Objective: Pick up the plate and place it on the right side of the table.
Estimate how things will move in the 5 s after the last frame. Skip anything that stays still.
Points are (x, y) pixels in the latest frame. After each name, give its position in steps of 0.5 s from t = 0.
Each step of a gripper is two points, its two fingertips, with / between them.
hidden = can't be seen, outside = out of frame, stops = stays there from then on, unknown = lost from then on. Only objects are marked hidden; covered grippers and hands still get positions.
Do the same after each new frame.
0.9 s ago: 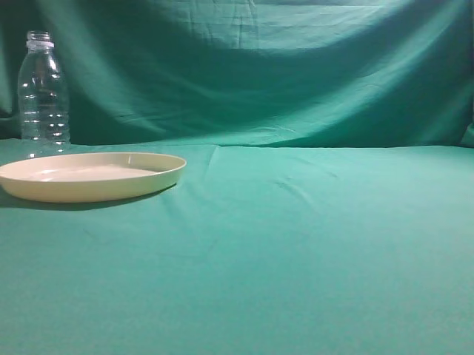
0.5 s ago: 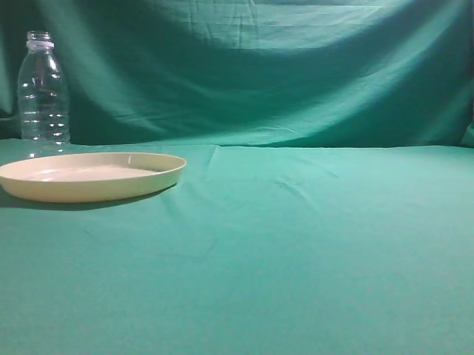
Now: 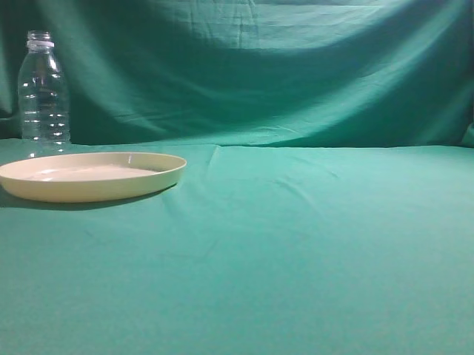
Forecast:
cream round plate: (91, 177) (91, 177) (91, 177) (91, 177) (91, 177) (99, 175) (110, 171) (121, 168) (204, 165) (327, 162) (451, 159)
black robot gripper: outside outside outside outside (174, 119)/(196, 121) (180, 126)/(198, 127) (188, 135)/(201, 137) (197, 145)/(203, 147) outside outside outside

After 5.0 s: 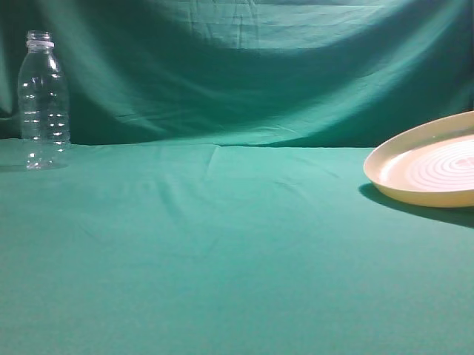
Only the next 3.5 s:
cream round plate: (461, 159) (457, 177) (455, 186) stops

